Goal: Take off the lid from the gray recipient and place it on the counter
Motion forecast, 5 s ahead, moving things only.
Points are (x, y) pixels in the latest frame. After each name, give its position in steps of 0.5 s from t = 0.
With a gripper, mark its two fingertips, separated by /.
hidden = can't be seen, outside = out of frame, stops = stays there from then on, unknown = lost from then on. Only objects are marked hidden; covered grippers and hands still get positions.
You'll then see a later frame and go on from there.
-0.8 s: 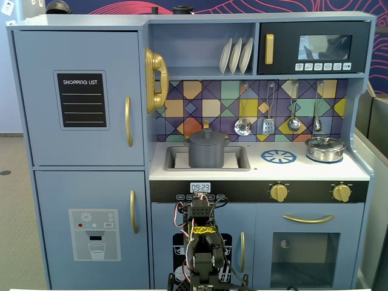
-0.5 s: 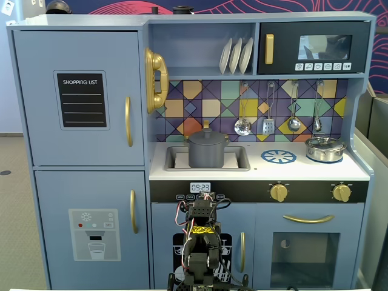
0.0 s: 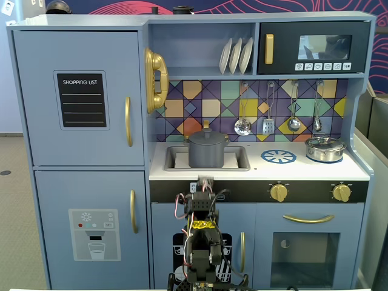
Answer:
gray round lid: (207, 137) (207, 137) (207, 137) (207, 137) (207, 137) (207, 137) (207, 137) (207, 137) (204, 134) (212, 128) (241, 134)
black robot gripper: (203, 191)/(207, 191) (202, 162)/(206, 162) (201, 138)/(206, 138) (202, 136)/(211, 136) (203, 134)/(217, 133) (203, 132)/(220, 131) (203, 132)/(215, 131) (202, 132)/(210, 132) (200, 128)/(207, 128) (208, 122)/(215, 122) (237, 127)/(245, 128)

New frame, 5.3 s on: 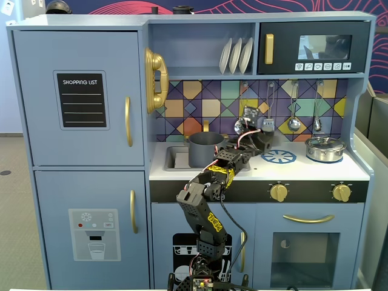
gray round lid: (262, 138) (272, 152) (275, 163) stops
black robot gripper: (258, 131)/(266, 133) (269, 144)/(276, 146) (272, 155)/(279, 158) (272, 158)/(282, 160) (271, 158)/(285, 160) (271, 158)/(287, 160) (255, 144)/(271, 141) (208, 156)/(221, 158) (199, 197)/(205, 197) (201, 202)/(205, 202) (201, 202)/(205, 202)

